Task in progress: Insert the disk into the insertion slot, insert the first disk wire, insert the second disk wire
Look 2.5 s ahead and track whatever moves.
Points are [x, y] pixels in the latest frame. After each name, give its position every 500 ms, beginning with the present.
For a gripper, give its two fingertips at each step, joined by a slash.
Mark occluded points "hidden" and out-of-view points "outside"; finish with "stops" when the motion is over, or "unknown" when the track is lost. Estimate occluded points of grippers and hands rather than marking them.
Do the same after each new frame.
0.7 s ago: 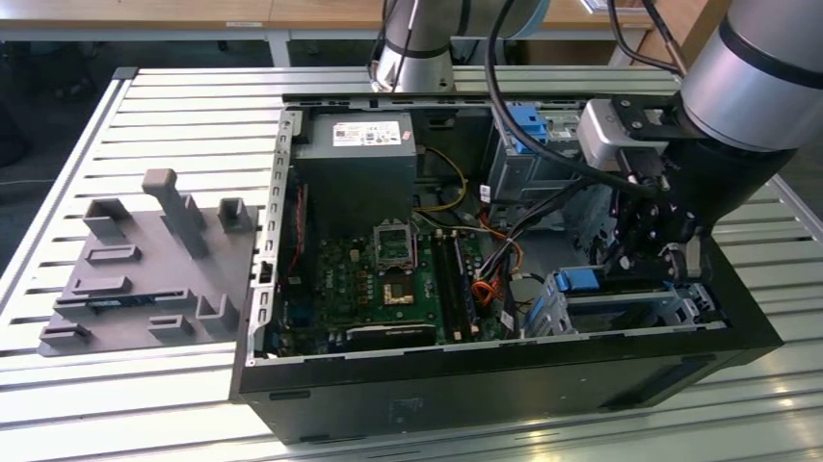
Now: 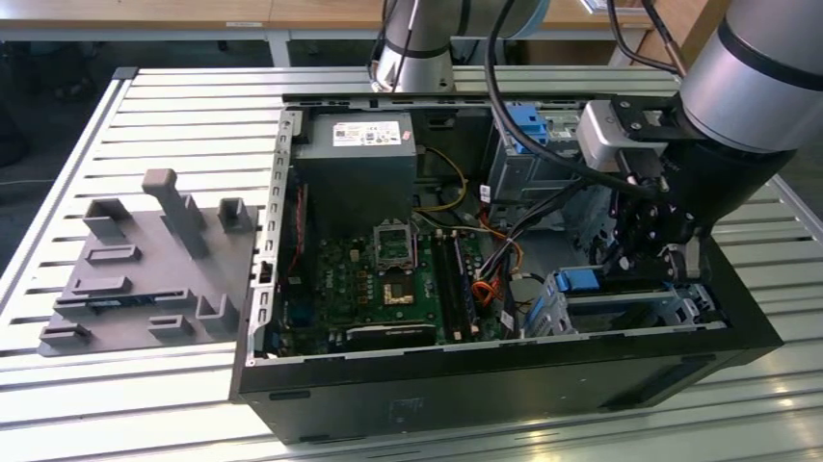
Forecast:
gripper: [614, 267]/[616, 272] [614, 267]/[616, 272] [613, 264]/[617, 275] [615, 259]/[620, 271] [622, 249]/[626, 260] [631, 240]/[632, 242]

